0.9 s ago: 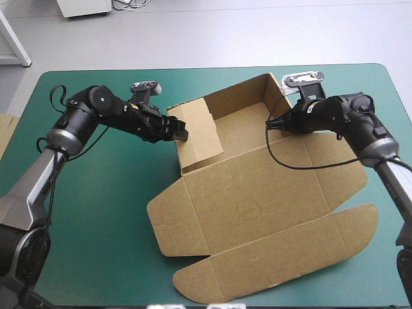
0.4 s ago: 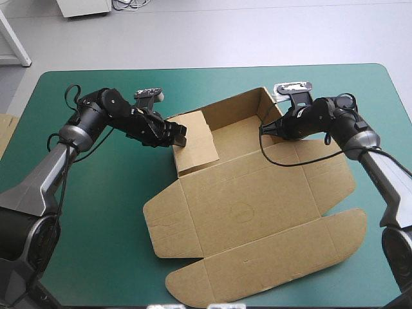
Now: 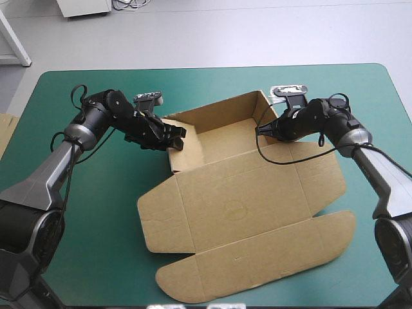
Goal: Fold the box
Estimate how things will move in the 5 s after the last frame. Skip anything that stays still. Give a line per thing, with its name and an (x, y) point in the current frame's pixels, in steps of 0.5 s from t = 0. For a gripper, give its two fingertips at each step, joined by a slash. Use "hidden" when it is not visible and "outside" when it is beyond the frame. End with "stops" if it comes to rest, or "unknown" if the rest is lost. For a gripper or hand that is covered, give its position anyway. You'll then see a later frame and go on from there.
brown cardboard box: (241, 198) (230, 194) (228, 192) (228, 190) (228, 187) (229, 184) (228, 185) (231, 185) (235, 186) stops
left gripper: (182, 146)/(186, 133) (178, 149)/(185, 135) (172, 152)/(190, 138) (178, 147)/(194, 136) (184, 143)/(198, 133) (190, 138)/(202, 131) (190, 139)/(203, 131) (192, 138)/(205, 131) (194, 136)/(207, 129) (194, 134)/(206, 127) (197, 134)/(210, 128)
right gripper: (256, 131)/(263, 133) (251, 128)/(259, 131) (248, 129)/(257, 132) (249, 130)/(257, 132) (249, 130)/(258, 132) (250, 130)/(259, 133) (250, 132)/(259, 134) (250, 133)/(260, 136) (252, 133)/(261, 136) (253, 132)/(262, 135) (255, 131)/(265, 135)

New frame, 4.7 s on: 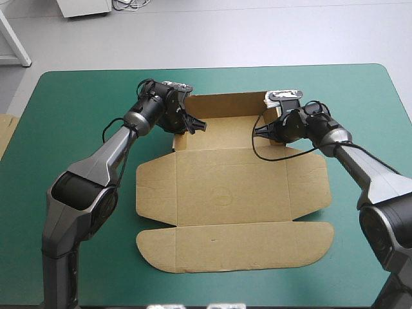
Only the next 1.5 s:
brown cardboard box: (232, 186) (237, 190) (241, 193) (245, 196)
left gripper: (194, 133)/(206, 127) (200, 135)/(212, 128) (205, 136)/(218, 129) (210, 138)/(222, 130)
right gripper: (254, 132)/(263, 135) (256, 131)/(267, 135) (259, 129)/(271, 136) (261, 128)/(274, 136)

